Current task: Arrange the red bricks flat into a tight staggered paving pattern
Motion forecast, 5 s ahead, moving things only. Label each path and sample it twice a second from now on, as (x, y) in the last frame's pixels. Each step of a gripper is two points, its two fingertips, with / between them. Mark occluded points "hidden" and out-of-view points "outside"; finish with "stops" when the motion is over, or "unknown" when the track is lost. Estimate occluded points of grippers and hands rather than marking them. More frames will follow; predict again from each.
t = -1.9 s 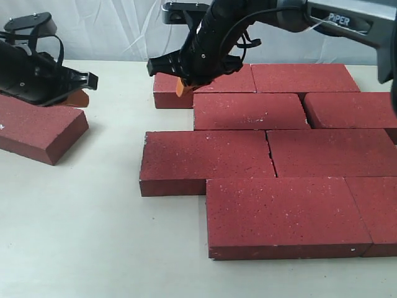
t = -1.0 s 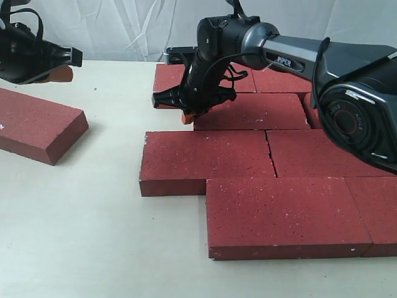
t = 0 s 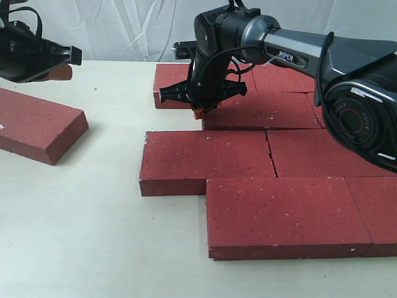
red brick: (20, 124) (20, 124) (20, 124) (20, 124) (20, 124) (20, 124) (20, 124) (20, 124) (24, 123) (38, 124) (58, 125)
robot's left gripper: (70, 73)/(70, 73) (71, 73)/(71, 73) (71, 73)/(71, 73) (71, 73)/(71, 73) (71, 73)/(71, 73) (70, 71)/(70, 71) (38, 77)/(38, 77) (30, 109)/(30, 109) (36, 124)/(36, 124) (56, 123)/(56, 123) (107, 127)/(107, 127)
robot's right gripper: (198, 116)/(198, 116) (198, 116)/(198, 116) (192, 100)/(192, 100) (209, 108)/(209, 108) (210, 96)/(210, 96) (195, 101)/(195, 101) (195, 104)/(195, 104) stops

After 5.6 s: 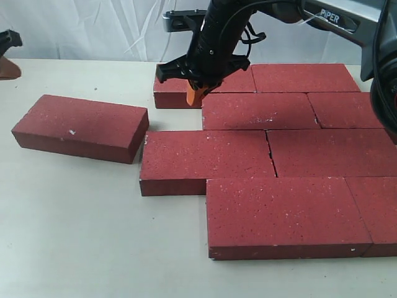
red brick: (81, 128) (81, 128) (81, 128) (81, 128) (84, 127) (90, 125) (92, 119) (93, 118) (113, 118) (137, 117) (142, 117)
robot's left gripper: (18, 72)/(18, 72) outside outside (6, 131)/(6, 131) (13, 126)/(13, 126) (40, 121)/(40, 121) (39, 120)/(39, 120) (39, 120)/(39, 120) (59, 117)/(60, 117) (88, 119)/(89, 119) (70, 120)/(70, 120)
robot's right gripper: (189, 103)/(189, 103) (182, 103)/(182, 103) (135, 121)/(135, 121) (116, 150)/(116, 150) (110, 158)/(110, 158) (119, 149)/(119, 149) (121, 136)/(121, 136) (123, 131)/(123, 131) (119, 89)/(119, 89) (119, 89)/(119, 89) (133, 95)/(133, 95)

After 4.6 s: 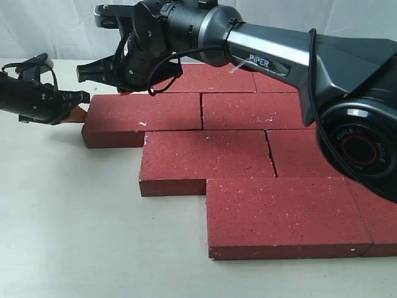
robot's left gripper: (89, 119)/(89, 119) (73, 121)/(73, 121) (78, 127)/(78, 127) (61, 113)/(61, 113) (49, 90)/(49, 90) (71, 85)/(72, 85) (74, 85)/(74, 85) (75, 84)/(75, 84) (60, 56)/(61, 56) (32, 21)/(32, 21) (4, 60)/(4, 60)
robot's right gripper: (120, 90)/(120, 90) (146, 93)/(146, 93) (186, 106)/(186, 106) (171, 112)/(171, 112) (168, 97)/(168, 97) (185, 120)/(185, 120) (268, 104)/(268, 104) (332, 79)/(332, 79) (370, 60)/(370, 60) (394, 43)/(394, 43) outside

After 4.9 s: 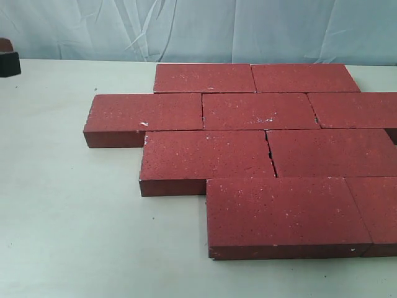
robot's left gripper: (5, 45)/(6, 45) outside outside stops

